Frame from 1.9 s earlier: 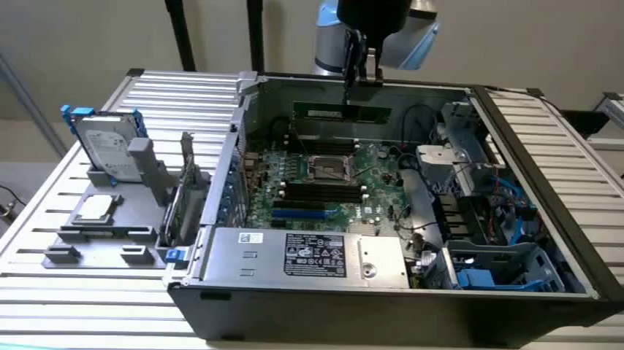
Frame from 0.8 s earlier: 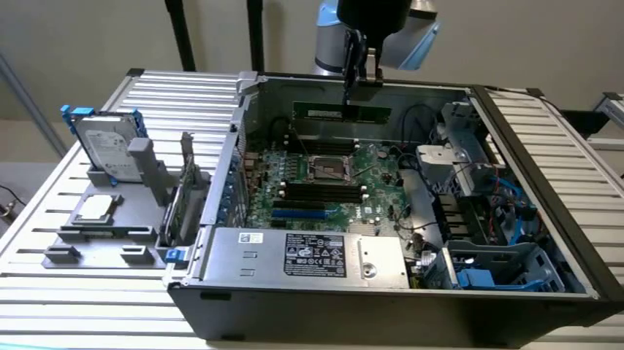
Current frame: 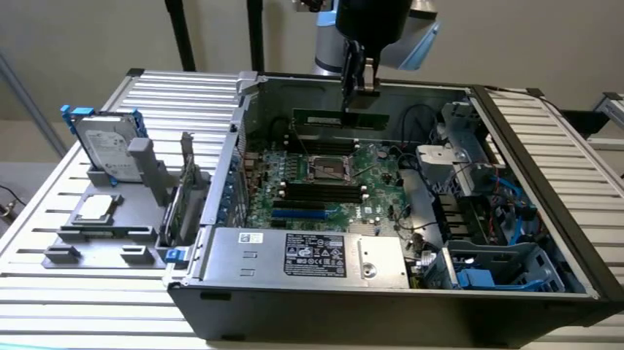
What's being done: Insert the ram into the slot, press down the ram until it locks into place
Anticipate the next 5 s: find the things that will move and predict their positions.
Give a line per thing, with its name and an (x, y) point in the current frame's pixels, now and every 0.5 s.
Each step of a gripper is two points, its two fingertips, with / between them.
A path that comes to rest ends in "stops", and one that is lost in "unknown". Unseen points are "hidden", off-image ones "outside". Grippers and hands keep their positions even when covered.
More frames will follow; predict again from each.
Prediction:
green RAM stick: (340, 120) (340, 124) (338, 129) (338, 133) (337, 139) (336, 143) (335, 148) (335, 152) (334, 157) (333, 161) (332, 165)
black robot gripper: (342, 116)/(343, 111) (342, 121)/(343, 116) (341, 125)/(342, 121) (341, 130)/(341, 125) (340, 135)/(341, 130) (339, 140)/(340, 135) (338, 145)/(339, 140) (338, 149)/(339, 144) (337, 154)/(338, 149) (337, 158)/(338, 153) (336, 162)/(337, 157)

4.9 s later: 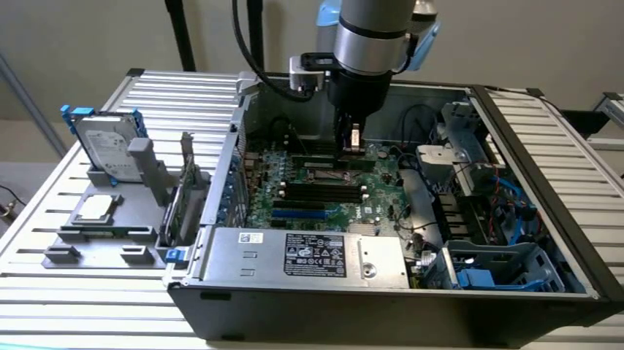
green RAM stick: (332, 164) (332, 168) (331, 172) (329, 176) (327, 180) (325, 184) (324, 188) stops
black robot gripper: (336, 161)/(337, 157) (336, 165)/(337, 160) (335, 169)/(336, 164) (333, 173)/(334, 168) (331, 177)/(332, 172) (329, 181)/(330, 176) (328, 185)/(329, 180) stops

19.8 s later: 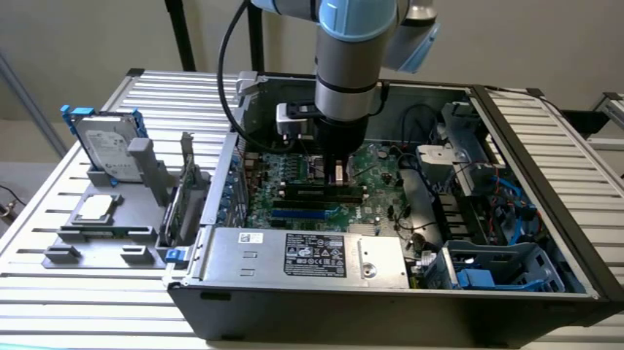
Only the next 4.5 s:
black robot gripper: (326, 188)/(327, 183) (326, 188)/(327, 183) (326, 188)/(327, 183) (326, 188)/(327, 183) (326, 189)/(327, 184) (326, 187)/(327, 180) (326, 185)/(327, 175) (326, 180)/(327, 170) (326, 175)/(327, 165) (326, 170)/(327, 160)

